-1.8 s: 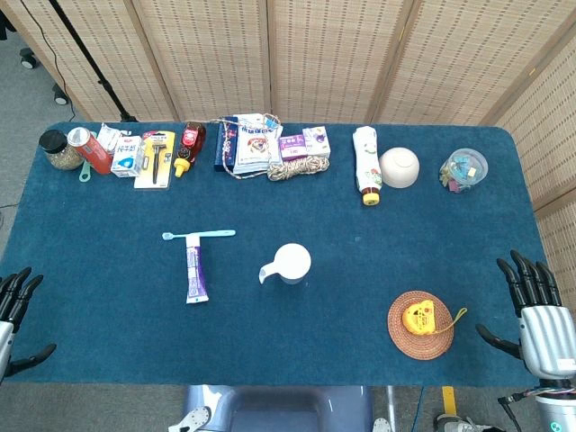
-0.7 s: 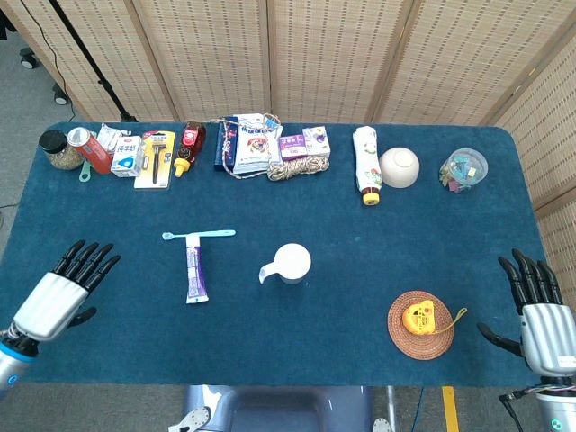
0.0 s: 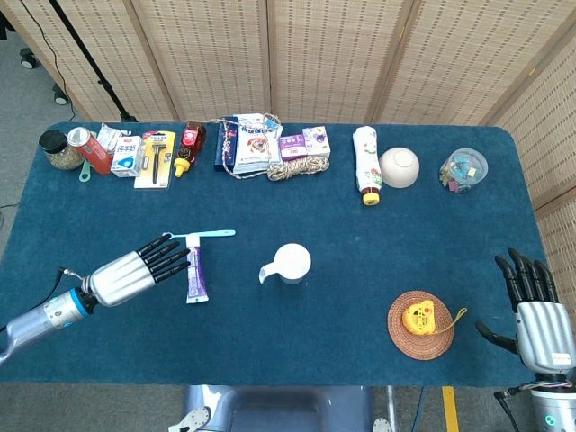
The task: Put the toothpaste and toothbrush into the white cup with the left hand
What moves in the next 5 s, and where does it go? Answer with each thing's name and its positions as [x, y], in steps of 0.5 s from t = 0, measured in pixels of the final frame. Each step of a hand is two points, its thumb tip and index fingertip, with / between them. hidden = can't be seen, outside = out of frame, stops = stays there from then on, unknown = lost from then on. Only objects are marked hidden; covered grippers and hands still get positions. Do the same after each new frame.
purple and white toothpaste tube: [195, 269] [195, 269] [195, 269] [194, 272] [192, 263] [188, 241] [219, 250] [252, 257] [282, 265] [287, 259] [293, 257]
left robot hand: [158, 281]/[190, 264] [185, 284]/[216, 271] [200, 283]/[215, 275] [199, 285]/[210, 284] [193, 277]/[204, 270] [173, 262]/[190, 246] [206, 268]/[218, 247] [243, 269]/[254, 252] [278, 276]/[288, 259] [283, 269]/[293, 253] [282, 267]/[300, 232]
right robot hand: [475, 322]/[496, 257] [480, 319]/[503, 253] [481, 318]/[505, 252] [483, 317]/[507, 251] [481, 319]/[504, 252] [476, 320]/[497, 255] stops

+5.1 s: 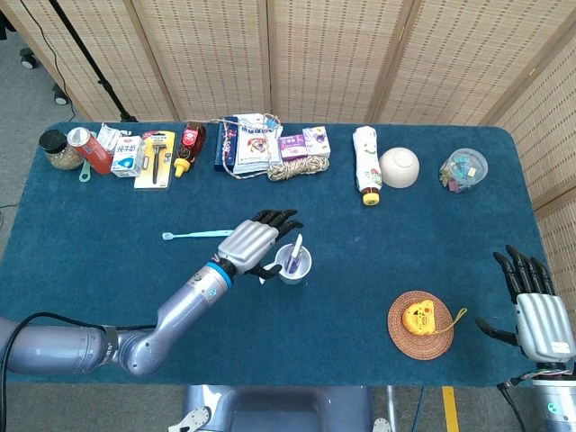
light blue toothbrush: [199, 235] [199, 235] [199, 235] [199, 235] [199, 235] [199, 235] [199, 235] [200, 234] [200, 230] [204, 226] [210, 225]
left robot hand: [281, 266]/[302, 225] [254, 249]/[273, 198] [189, 227]/[193, 213] [207, 235]/[211, 223] [211, 237]/[214, 225] [214, 237]/[216, 226] [216, 238]/[218, 229] [218, 238]/[219, 230] [217, 235]/[218, 228] [219, 233]/[221, 225] [225, 232]/[227, 224]
right robot hand: [476, 319]/[494, 253] [475, 320]/[493, 254] [470, 321]/[486, 256] [470, 320]/[486, 254] [469, 321]/[484, 255] [470, 321]/[485, 254] [470, 320]/[485, 254] [470, 320]/[485, 254] [469, 321]/[485, 254] stops

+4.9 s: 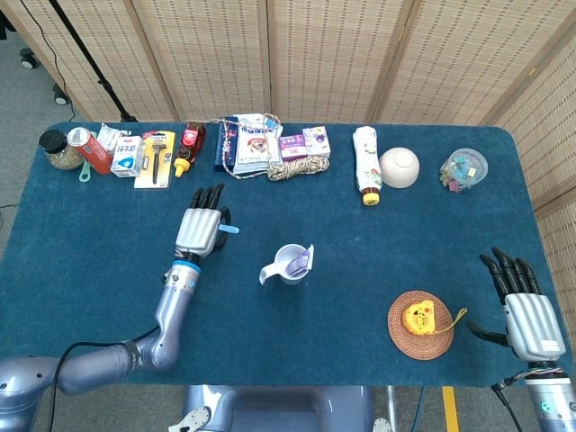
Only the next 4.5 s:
light blue toothbrush: [211, 225] [210, 224] [213, 222] [224, 227] [244, 240] [265, 255] [276, 259] [280, 263] [289, 273] [301, 271]
left robot hand: [225, 232]/[228, 225] [223, 229]/[226, 222] [223, 227]/[225, 220] [227, 233]/[231, 225] [241, 248]/[246, 239] [261, 264]/[267, 255] [272, 266]/[278, 258] [276, 265]/[285, 249] [255, 257]/[266, 215] [166, 262]/[160, 205]

